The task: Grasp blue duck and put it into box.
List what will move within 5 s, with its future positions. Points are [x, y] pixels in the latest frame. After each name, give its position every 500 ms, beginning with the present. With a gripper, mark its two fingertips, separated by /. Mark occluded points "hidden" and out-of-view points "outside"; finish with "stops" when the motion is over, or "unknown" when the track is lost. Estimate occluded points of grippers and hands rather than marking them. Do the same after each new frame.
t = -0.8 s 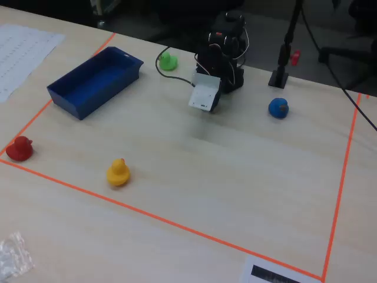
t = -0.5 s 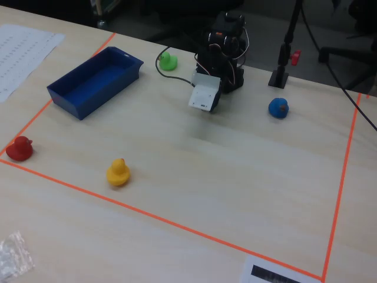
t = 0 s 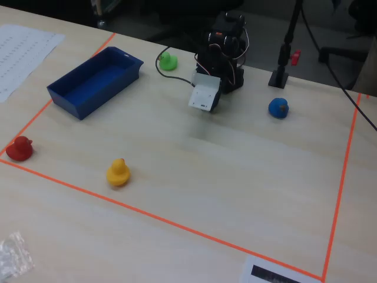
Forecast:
blue rubber duck: [279, 108] [279, 108] [279, 108] [279, 108] [279, 108] hidden [279, 108] [279, 108] hidden [200, 109] [126, 73]
gripper: [204, 112]/[207, 112] [204, 112]/[207, 112] [204, 112]/[207, 112] [204, 111]/[205, 112] [232, 105]/[249, 104] [264, 112]/[295, 114] [261, 101]/[290, 107] [261, 102]/[289, 109] [259, 109]/[279, 114] [252, 109]/[257, 110] [83, 83]/[84, 85]

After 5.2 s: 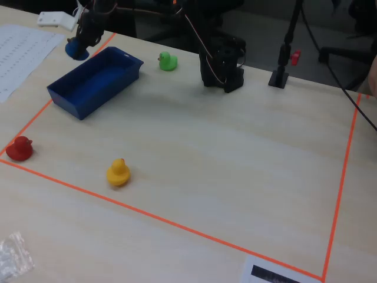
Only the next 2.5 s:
blue rubber duck: [77, 49] [86, 65] [75, 90] [72, 91] [70, 92] [68, 93]
gripper: [74, 57]/[73, 59] [88, 71]/[87, 73] [86, 72]/[85, 84] [98, 83]/[99, 84] [197, 116]/[198, 116] [203, 112]/[207, 113]

